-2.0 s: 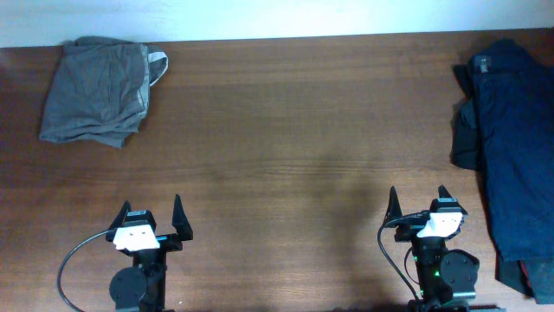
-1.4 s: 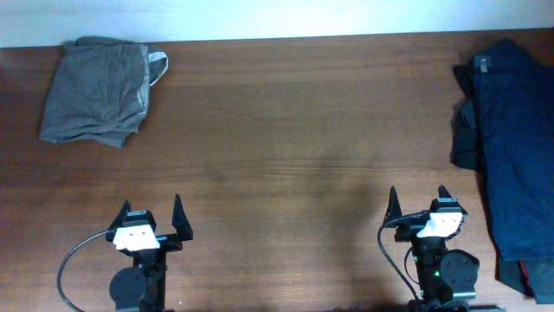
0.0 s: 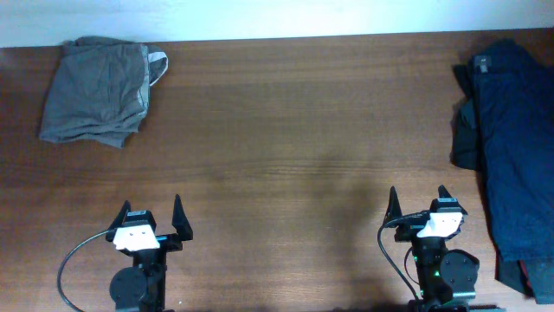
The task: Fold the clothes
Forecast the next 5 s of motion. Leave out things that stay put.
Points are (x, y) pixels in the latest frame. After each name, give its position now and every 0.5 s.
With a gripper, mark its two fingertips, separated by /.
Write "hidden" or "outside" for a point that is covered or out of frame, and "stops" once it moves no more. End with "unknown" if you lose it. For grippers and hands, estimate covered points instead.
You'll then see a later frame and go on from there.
robot's right gripper: (394, 188)/(440, 187) (394, 188)/(440, 187) (392, 185)/(438, 182) (409, 177)/(462, 173) (454, 87)/(519, 91) (485, 49)/(538, 44) (468, 50)/(513, 47) (475, 67)/(515, 69) (474, 80)/(514, 82) (466, 83)/(504, 84) (477, 86)/(497, 88)

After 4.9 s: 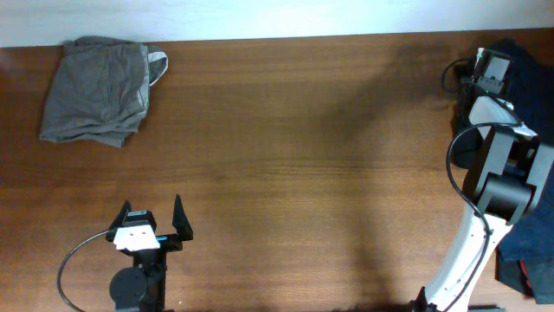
navy blue shorts: (520, 156) (519, 155) (511, 148) (490, 139) (473, 132) (471, 128) (434, 126) (350, 138) (276, 153) (255, 160) (255, 160)
black shirt with red trim: (515, 170) (515, 170) (504, 165) (481, 153) (462, 143) stops
robot's right gripper: (474, 87)/(499, 89) (486, 86)/(487, 86) (486, 66)/(487, 66) (414, 58)/(415, 58) (403, 61)/(404, 61) (425, 54)/(427, 55) (361, 42)/(363, 42) (263, 95)/(265, 94) (181, 147)/(195, 137) (239, 92)/(258, 84) (363, 67)/(364, 67)

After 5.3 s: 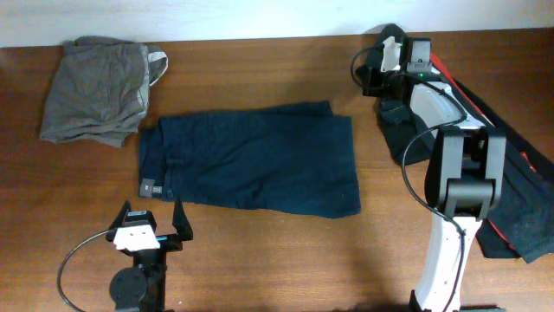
navy blue shorts: (255, 160) (255, 160) (255, 160) (255, 160) (255, 160) (255, 160) (255, 160) (256, 160) (281, 158) (321, 153) (325, 150)
black shirt with red trim: (462, 143) (468, 144) (485, 150) (509, 161) stops
robot's right gripper: (365, 81)/(365, 81) (383, 87)/(383, 87) (424, 87)/(424, 87) (458, 101)/(475, 106) (410, 108)/(441, 119) (344, 153)/(373, 153) (333, 164)/(359, 164) (331, 171)/(336, 171) (361, 162)/(362, 162) (404, 145)/(405, 145) (401, 144)/(433, 147)

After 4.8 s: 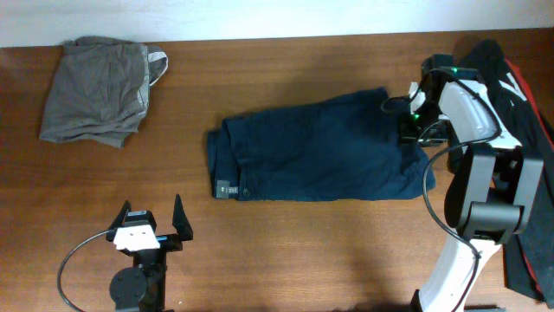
navy blue shorts: (325, 150) (325, 150) (325, 150) (325, 150) (325, 150) (325, 150) (325, 150) (325, 150) (325, 150) (325, 150) (312, 151)
robot's left gripper: (130, 202)/(176, 196) (130, 202)/(176, 196) (130, 202)/(176, 196) (123, 196)/(172, 190) (126, 158)/(176, 158) (176, 118)/(214, 122) (187, 145)/(220, 134) (206, 160)/(233, 145) (220, 159)/(248, 147) (225, 152)/(243, 146) (232, 150)/(232, 150)
robot's right gripper: (401, 144)/(419, 145) (405, 129)/(444, 132) (412, 77)/(451, 86) (399, 67)/(436, 78) (393, 60)/(428, 70) (390, 60)/(424, 71) (390, 60)/(424, 71) (392, 60)/(426, 71) stops

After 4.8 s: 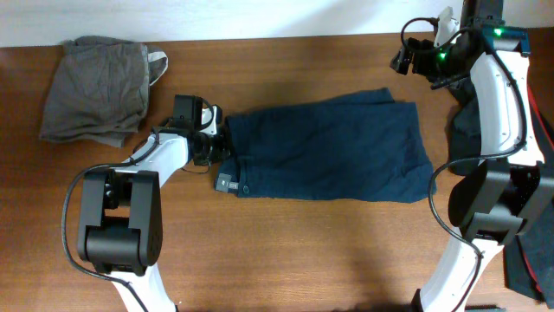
navy blue shorts: (326, 150) (291, 151) (275, 147) (265, 142) (251, 139) (211, 134) (221, 128) (252, 119) (274, 114) (292, 114) (307, 115)
robot's left gripper: (233, 149)/(234, 149) (202, 151)/(203, 151) (151, 114)/(152, 114) (199, 94)/(200, 94) (233, 97)/(234, 97) (136, 99)/(137, 98) (169, 82)/(170, 82) (201, 70)/(202, 70) (232, 65)/(232, 65) (267, 54)/(268, 54) (288, 65)/(289, 65)
robot's right gripper: (392, 64)/(426, 76) (392, 65)/(427, 76) (392, 65)/(427, 76) (375, 71)/(410, 81) (374, 76)/(409, 85) (375, 84)/(409, 94) (375, 84)/(410, 94) (371, 84)/(406, 94) (347, 84)/(382, 91) (343, 96)/(374, 104) (337, 105)/(363, 112)

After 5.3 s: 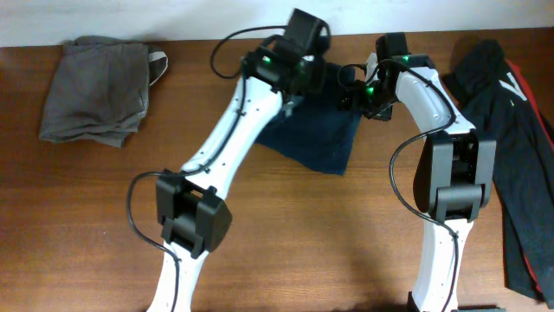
navy blue shorts: (310, 117) (316, 118) (321, 119) (324, 120) (322, 120) (319, 121) (305, 122) (298, 123) stops
robot's left gripper: (311, 70)/(312, 70) (332, 89)/(344, 92) (329, 90)/(349, 98) (255, 66)/(266, 68) (296, 110)/(296, 110) (290, 128)/(290, 128) (257, 119)/(257, 119) (266, 118)/(266, 118) (290, 136)/(290, 136) (290, 157)/(290, 157) (264, 117)/(285, 123)
robot's right gripper: (339, 107)/(365, 114) (364, 107)/(396, 118) (400, 83)/(434, 99) (352, 95)/(360, 98) (340, 106)/(346, 108) (357, 108)/(361, 109) (367, 91)/(374, 93) (336, 78)/(340, 79) (319, 99)/(323, 100) (323, 95)/(327, 96) (343, 60)/(373, 68)

